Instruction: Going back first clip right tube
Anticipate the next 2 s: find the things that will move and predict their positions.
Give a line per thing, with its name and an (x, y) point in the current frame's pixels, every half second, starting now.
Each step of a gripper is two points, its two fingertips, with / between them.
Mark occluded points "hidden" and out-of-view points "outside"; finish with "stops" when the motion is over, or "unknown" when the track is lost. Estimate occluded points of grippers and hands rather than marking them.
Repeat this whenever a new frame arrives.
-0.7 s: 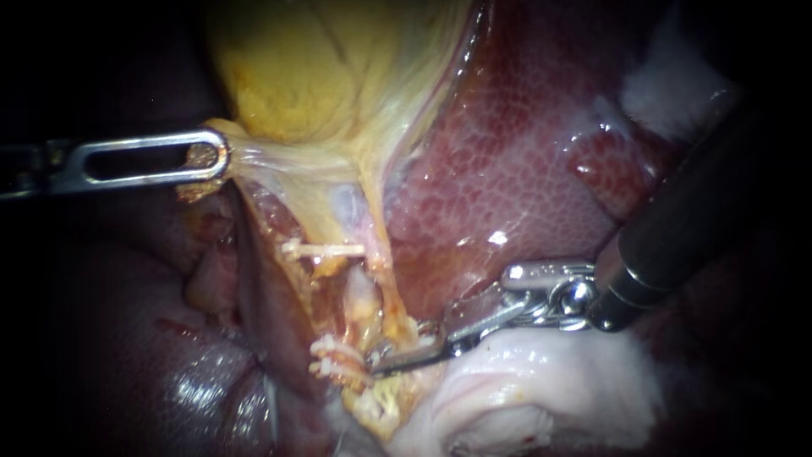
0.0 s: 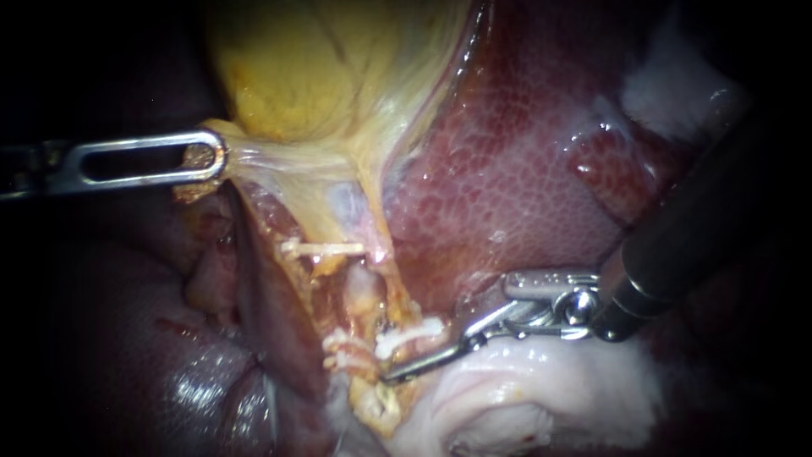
yellow gallbladder: (334, 96) (332, 98) (330, 98) (331, 101) (350, 108)
cream surgical clip: (322, 249) (324, 248) (318, 250) (321, 253) (351, 263)
left gripper: (227, 152)/(222, 157) (225, 154)/(219, 159) (217, 157)/(212, 163) (222, 162)/(217, 167) (281, 200)/(275, 205)
right gripper: (387, 339)/(383, 377) (395, 316)/(391, 357) (448, 288)/(452, 350) (511, 238)/(520, 318) (526, 222)/(535, 306)

